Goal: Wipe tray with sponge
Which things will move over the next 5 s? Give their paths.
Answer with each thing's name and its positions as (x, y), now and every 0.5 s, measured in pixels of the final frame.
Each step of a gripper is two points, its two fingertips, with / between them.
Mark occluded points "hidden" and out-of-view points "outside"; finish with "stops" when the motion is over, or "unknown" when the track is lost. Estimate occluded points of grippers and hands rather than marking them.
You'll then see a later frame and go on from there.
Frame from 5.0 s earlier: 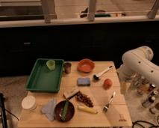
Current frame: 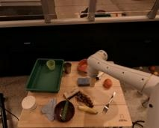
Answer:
robot's right gripper: (91, 87)/(86, 72) (91, 87)/(86, 73) (89, 87)/(83, 73) (86, 87)/(81, 74) (86, 87)/(81, 74) (87, 89)/(82, 76) (87, 89)/(84, 79) (85, 85)/(85, 82) (86, 83)/(86, 82) (88, 81)/(87, 80) (87, 81)/(86, 78)

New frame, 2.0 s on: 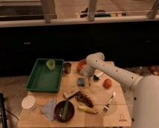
blue sponge: (84, 82) (84, 82) (84, 82) (84, 81) (85, 81) (85, 80) (86, 80) (82, 80) (79, 80) (75, 80) (72, 80)
robot's right gripper: (86, 87)/(81, 74) (87, 89)/(82, 76) (87, 89)/(84, 79) (85, 85)/(85, 82) (86, 83)/(86, 82) (88, 81)/(87, 80) (87, 81)/(86, 78) (81, 78)/(81, 77) (74, 76)/(73, 75) (68, 76)/(68, 75) (65, 78)/(65, 77)

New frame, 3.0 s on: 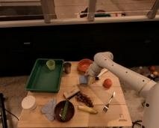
blue sponge: (86, 80) (82, 80) (79, 80) (75, 80) (72, 80) (68, 80) (64, 80) (61, 80) (57, 80) (54, 81) (50, 81)
robot's right gripper: (87, 81)/(86, 78) (81, 78)/(81, 77) (74, 76)/(73, 75) (68, 76)/(68, 75) (65, 78)/(65, 77) (62, 78)/(62, 77) (59, 79)/(59, 78) (58, 78)/(58, 77) (56, 78)/(55, 78) (54, 79)/(53, 79) (52, 80)/(51, 79)

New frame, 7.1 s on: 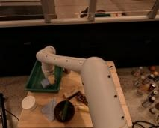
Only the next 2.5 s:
blue sponge: (47, 82) (47, 81) (47, 80) (48, 81) (48, 79) (43, 79)
robot's right gripper: (49, 82)/(48, 81) (48, 80)/(47, 79) (48, 80)/(48, 79) (49, 80)/(48, 80) (49, 78)/(49, 78) (44, 79)/(43, 78)

